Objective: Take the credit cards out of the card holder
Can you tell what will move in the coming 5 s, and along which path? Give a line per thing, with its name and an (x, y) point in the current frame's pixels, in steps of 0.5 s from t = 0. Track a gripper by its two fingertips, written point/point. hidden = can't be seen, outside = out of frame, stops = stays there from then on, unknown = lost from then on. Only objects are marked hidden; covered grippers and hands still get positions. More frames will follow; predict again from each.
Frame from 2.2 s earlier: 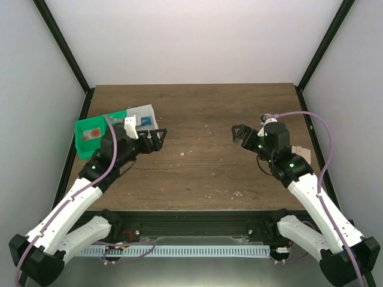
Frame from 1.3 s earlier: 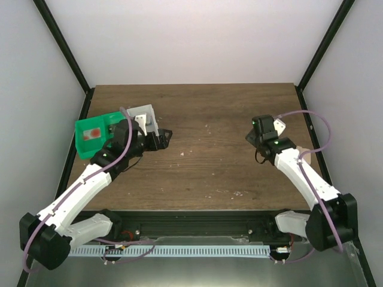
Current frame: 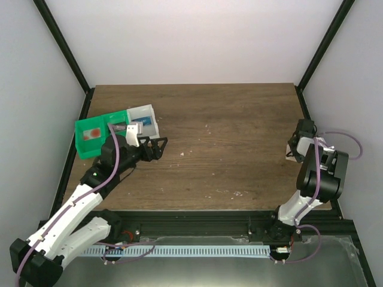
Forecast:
beige card holder: (296, 152) (283, 143) (263, 138) (232, 142) (210, 152) (200, 170) (201, 170) (200, 170) (198, 169) (196, 167) (193, 164)
robot's left gripper: (150, 138)/(167, 139) (150, 139)/(167, 139) (148, 139)/(165, 139) (148, 139)/(165, 138) (149, 139)/(165, 138) (155, 142)/(170, 141) (159, 144)/(173, 144) (162, 150)/(175, 150) (166, 153)/(176, 153) (172, 157)/(181, 156) (188, 166)/(196, 166)
robot's right gripper: (299, 148)/(303, 155) (288, 136)/(294, 144) (259, 128)/(267, 134) (226, 132)/(235, 134) (201, 150)/(209, 149) (196, 168)/(204, 166) (203, 173)/(209, 174) (204, 171)/(210, 174) (204, 171)/(206, 172) (202, 168)/(203, 168) (198, 165)/(198, 165)

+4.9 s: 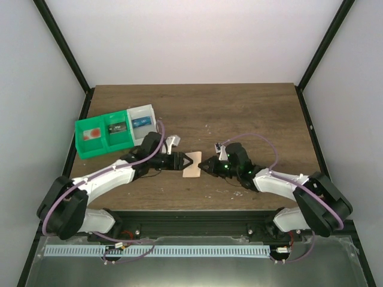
beige card holder: (192, 164) (195, 163) (197, 162) (197, 161) (197, 161) (197, 164) (197, 170) (197, 175) stops
robot's left gripper: (184, 162)/(192, 162) (190, 164)/(198, 164) (190, 162)/(196, 162) (190, 160)/(196, 161) (190, 161)/(194, 162) (183, 160)/(189, 161) (183, 167)/(190, 168) (184, 169)/(192, 170) (188, 168)/(200, 171) (185, 170)/(194, 172) (185, 171)/(187, 171)
robot's right gripper: (199, 166)/(199, 166) (200, 163)/(200, 164) (201, 163)/(202, 163) (201, 162)/(202, 162) (202, 163)/(203, 163) (203, 164)/(203, 164) (203, 173)/(203, 173) (203, 171)/(209, 172) (200, 172)/(203, 173) stops

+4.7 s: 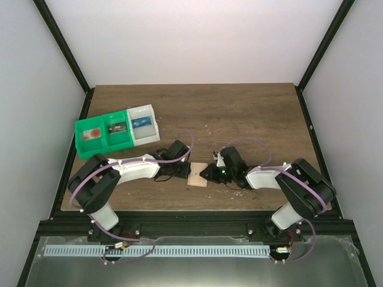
beige card holder: (197, 175) (200, 174) (202, 173) (202, 174) (203, 174) (205, 175) stops
robot's left gripper: (183, 170)/(190, 171) (188, 172)/(188, 172) (194, 167)/(194, 167) (196, 167)/(196, 167) (196, 167)/(196, 167) (193, 168)/(193, 168) stops
robot's right gripper: (200, 174)/(203, 175) (201, 174)/(205, 174) (202, 170)/(209, 172) (200, 170)/(210, 171) (202, 173)/(210, 174) (209, 174)/(217, 175) (211, 168)/(218, 168) (201, 167)/(209, 168) (196, 176)/(206, 177) (198, 177)/(205, 178) (201, 176)/(209, 177)

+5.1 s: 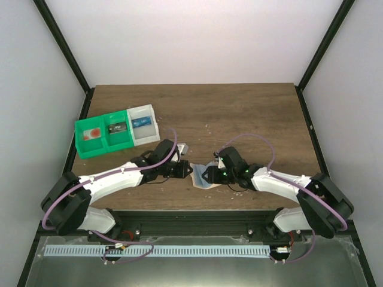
robot's right gripper: (202, 176)/(210, 177) (207, 175)/(212, 175) (212, 171)/(220, 171) (201, 171)/(210, 172) (196, 179)/(206, 180) (199, 180)/(207, 180) (206, 178)/(215, 179) (203, 170)/(211, 171) (194, 180)/(200, 180) (199, 181)/(201, 180) (207, 180)/(208, 180)

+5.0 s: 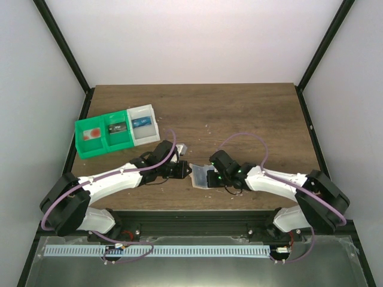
beige card holder: (206, 176) (205, 177) (205, 177) (201, 178) stops
black credit card: (200, 176) (199, 177) (199, 177) (195, 178) (194, 178) stops
robot's left gripper: (191, 171)/(191, 171) (189, 173)/(189, 173) (188, 173)/(188, 173) (182, 175)/(185, 175) (182, 168)/(189, 167) (182, 177)/(187, 174) (183, 176)/(189, 174) (184, 179)/(190, 176) stops
robot's right gripper: (208, 180)/(208, 180) (213, 178)/(218, 178) (198, 174)/(202, 174) (204, 182)/(206, 182) (202, 181)/(205, 181) (198, 180)/(202, 180) (201, 183)/(202, 183) stops

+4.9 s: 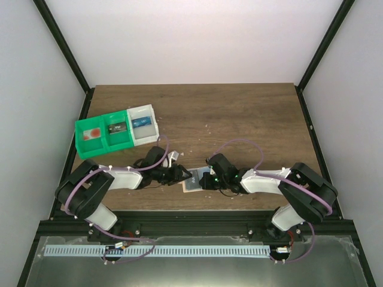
black credit card: (192, 180) (193, 180) (193, 180) (193, 180) (196, 180) (206, 178) stops
robot's left gripper: (185, 178)/(192, 176) (188, 177)/(195, 174) (193, 174)/(199, 172) (197, 174)/(202, 172) (201, 173)/(207, 170) (196, 173)/(202, 170) (187, 171)/(192, 169) (191, 177)/(196, 175) (194, 176)/(198, 174) (195, 177)/(200, 176) (196, 177)/(199, 176)
robot's right gripper: (200, 183)/(200, 183) (199, 183)/(200, 183) (197, 183)/(199, 183) (202, 179)/(205, 179) (214, 173)/(218, 173) (214, 176)/(219, 176) (208, 172)/(213, 172) (207, 177)/(211, 177) stops

